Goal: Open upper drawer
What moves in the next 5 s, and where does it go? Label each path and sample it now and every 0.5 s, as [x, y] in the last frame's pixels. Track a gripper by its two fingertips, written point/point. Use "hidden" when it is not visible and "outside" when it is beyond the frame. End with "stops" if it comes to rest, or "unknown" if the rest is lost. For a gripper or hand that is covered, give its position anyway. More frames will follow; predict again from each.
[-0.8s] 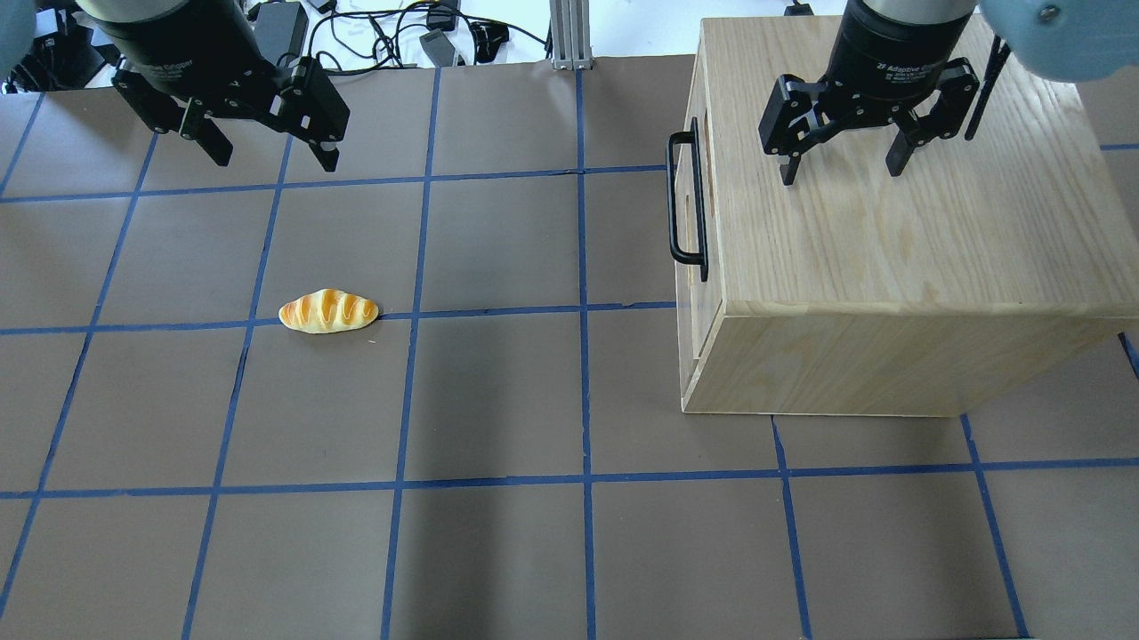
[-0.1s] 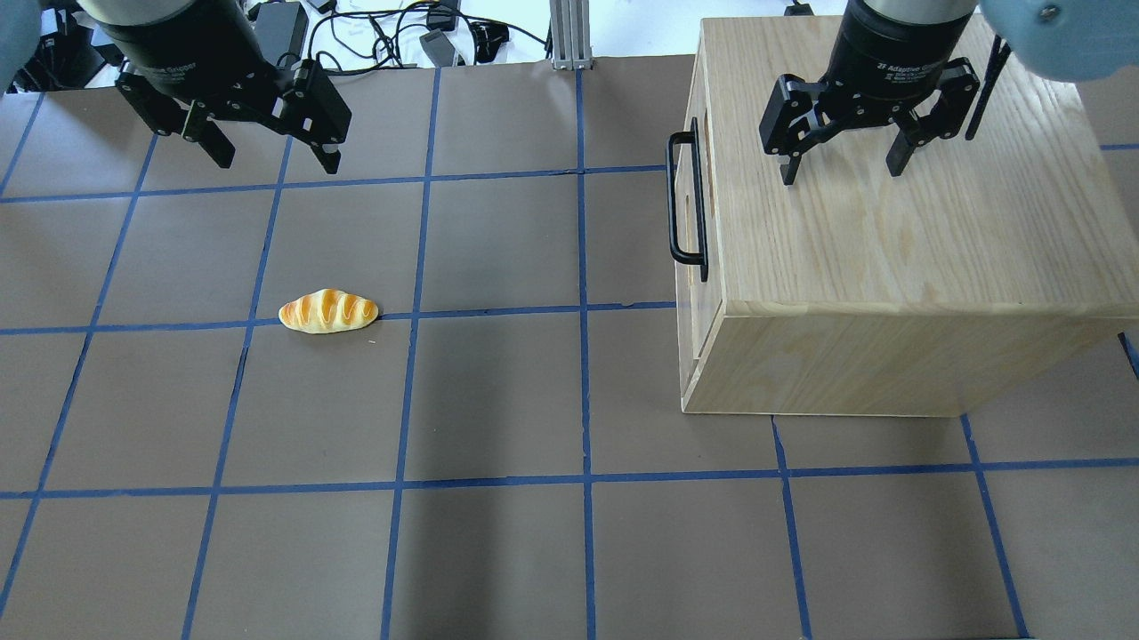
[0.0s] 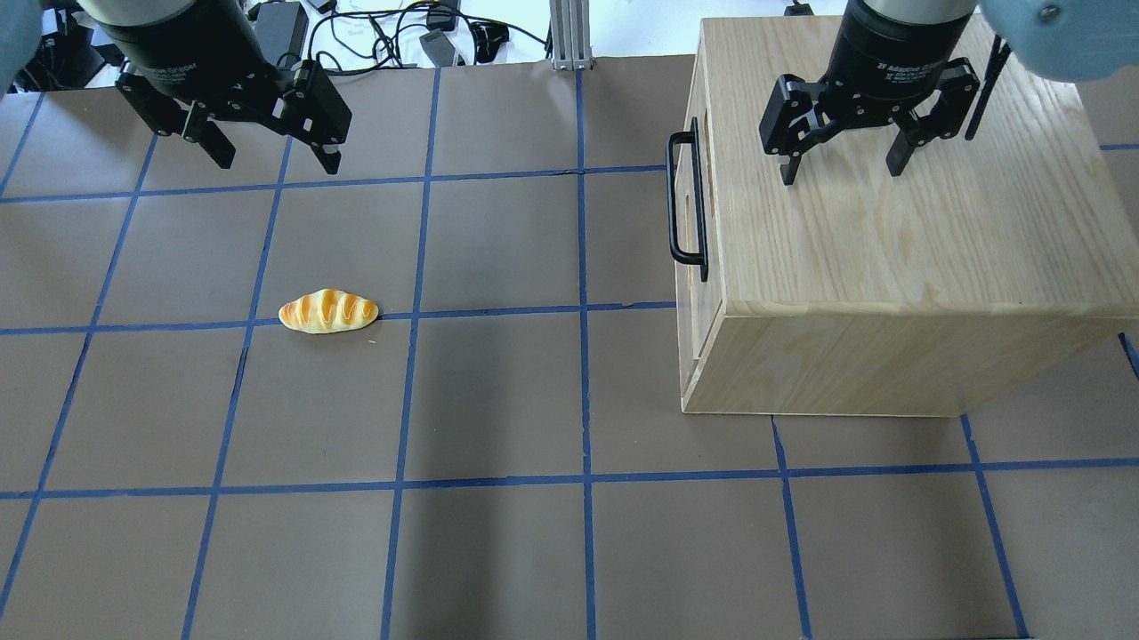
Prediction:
wooden drawer with black handle: [836, 201] [836, 201] [836, 201] [836, 201] [836, 201] [836, 201] [836, 201] [836, 201] [836, 201] [829, 201] [806, 201]
robot's left gripper: [235, 161]/[332, 166] [240, 160]/[337, 165] [265, 149]/[359, 147] [393, 129]/[471, 113] [504, 146]/[575, 121] [560, 167]/[629, 138] [598, 183]/[669, 152] [605, 192]/[677, 163] [604, 201]/[675, 174] [597, 205]/[668, 182] [574, 193]/[647, 178]

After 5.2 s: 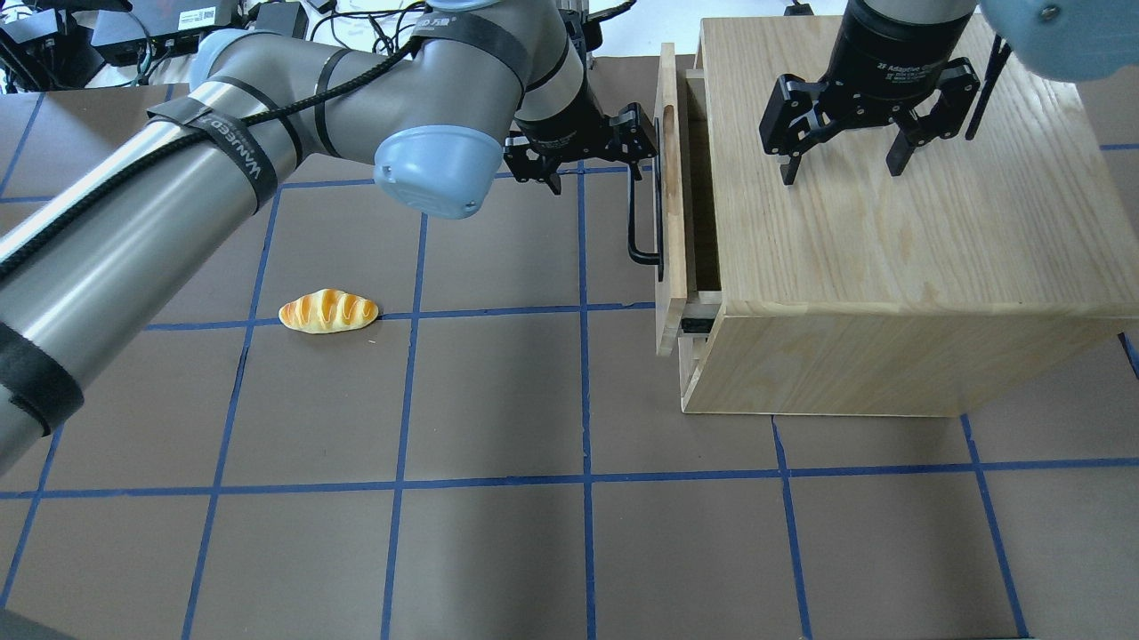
wooden drawer with black handle: [797, 201] [753, 201] [709, 199] stops
robot's left gripper: [559, 186]/[632, 173] [516, 169]/[588, 157] [477, 166]/[547, 154] [458, 166]/[530, 152] [466, 184]/[538, 167] [480, 189]/[552, 169] [471, 182]/[544, 164] [359, 154]/[440, 144] [269, 158]/[363, 158] [268, 170]/[362, 171] [266, 167]/[361, 168]

